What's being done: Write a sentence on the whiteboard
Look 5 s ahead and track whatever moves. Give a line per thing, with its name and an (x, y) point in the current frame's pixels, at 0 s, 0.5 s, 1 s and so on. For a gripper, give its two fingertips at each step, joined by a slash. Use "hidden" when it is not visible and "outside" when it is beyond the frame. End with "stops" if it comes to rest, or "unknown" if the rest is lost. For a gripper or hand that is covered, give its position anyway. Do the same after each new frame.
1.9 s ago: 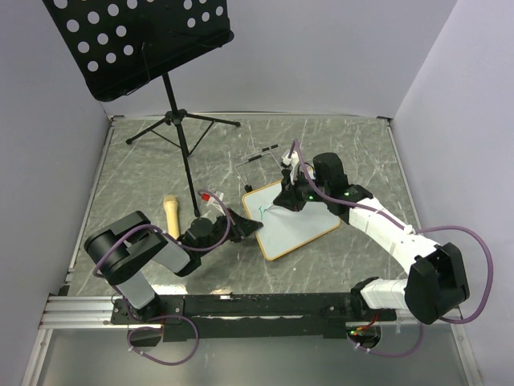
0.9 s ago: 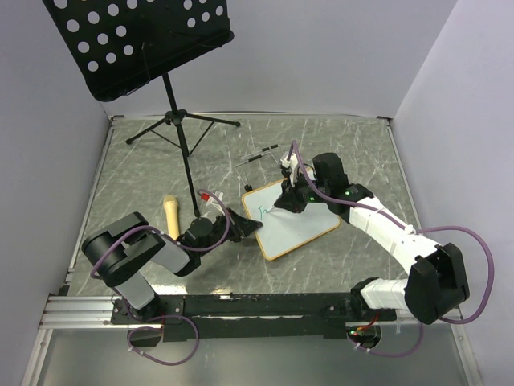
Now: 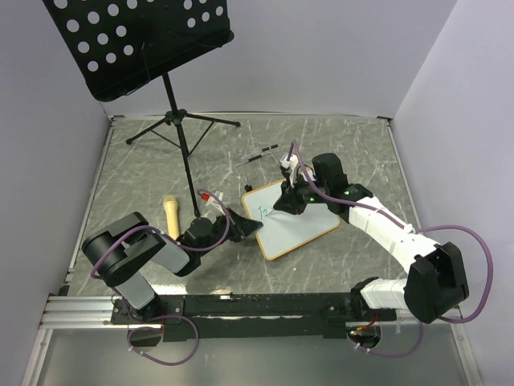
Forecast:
robot's right gripper: (274, 207)/(274, 205) (272, 206)/(273, 205) (272, 203)/(273, 202) (281, 194)/(282, 192) (278, 198)/(279, 196) stops

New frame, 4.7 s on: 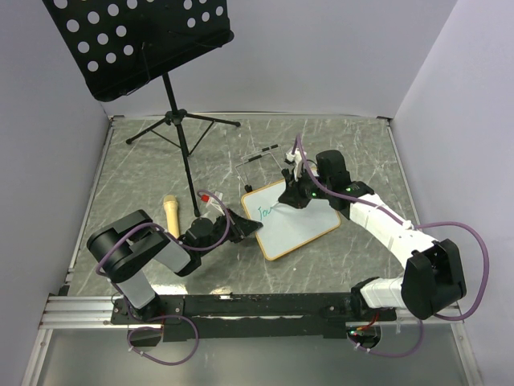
robot's right gripper: (279, 199)/(280, 198) (279, 203)/(281, 201) (279, 207)/(280, 205) (278, 209)/(279, 208) (277, 210)/(278, 208) (275, 210)/(276, 209) (275, 208)/(276, 207) (275, 208)/(276, 207) (276, 209)/(277, 208) stops

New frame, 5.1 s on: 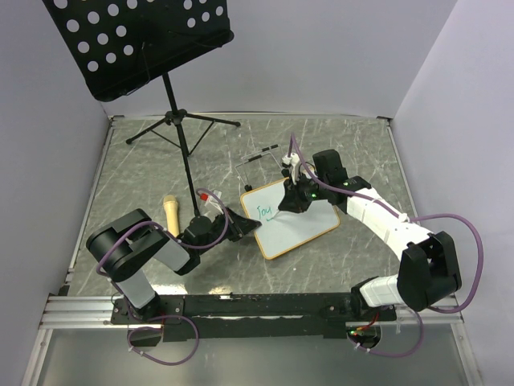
white marker with green ink: (284, 205) (284, 202) (285, 199) (293, 190) (295, 189) (295, 188) (295, 188) (297, 186) (297, 186) (296, 189) (293, 192)
robot's right gripper: (279, 207)/(280, 206) (279, 203)/(280, 202) (279, 203)/(280, 201) (286, 192)/(287, 190) (291, 189)/(292, 188) (290, 188)/(292, 186) (291, 187)/(292, 186) (293, 186)/(294, 184) (292, 186)/(294, 185) (291, 189)/(293, 188) (288, 193)/(289, 192)

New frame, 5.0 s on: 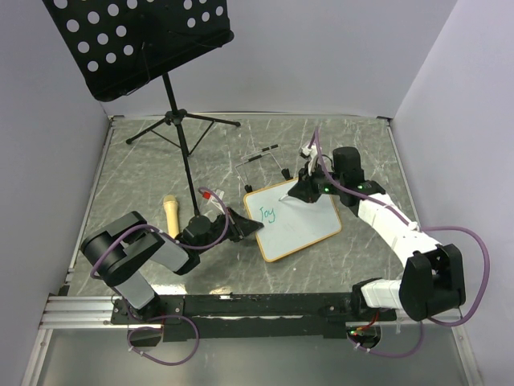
white marker with green ink: (293, 191) (294, 195) (294, 199) (293, 203) (291, 203) (291, 197) (289, 197) (290, 195) (295, 190) stops
robot's right gripper: (288, 193)/(289, 191) (289, 197)/(290, 196) (289, 201)/(290, 199) (289, 205)/(289, 204) (287, 203)/(288, 202) (286, 198)/(287, 196) (284, 198)/(285, 197) (285, 196)/(286, 195) (290, 191)/(291, 189) (290, 192)/(291, 191) (288, 195)/(289, 193)

